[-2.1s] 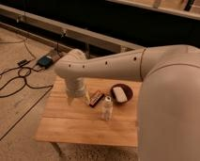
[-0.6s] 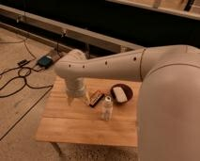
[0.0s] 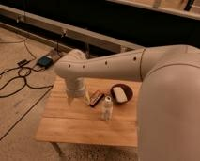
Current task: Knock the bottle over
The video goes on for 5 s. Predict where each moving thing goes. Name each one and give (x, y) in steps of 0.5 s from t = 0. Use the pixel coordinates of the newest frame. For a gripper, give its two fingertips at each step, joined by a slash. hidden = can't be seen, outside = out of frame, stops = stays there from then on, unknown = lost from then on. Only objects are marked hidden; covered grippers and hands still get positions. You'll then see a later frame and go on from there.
plastic bottle with white label: (107, 109) (107, 109) (107, 109) (107, 109) (107, 109) (107, 109) (107, 109) (103, 109) (100, 109) (98, 112) (97, 116)
robot's right gripper: (70, 106)/(90, 104) (72, 105)/(91, 103) (77, 102)/(97, 101) (88, 102)/(108, 102) (94, 102)/(114, 102) (97, 102)/(117, 103) (96, 103)/(115, 104) (88, 102)/(107, 102) (83, 101)/(101, 100) (82, 100)/(100, 98) (82, 99)/(100, 98)

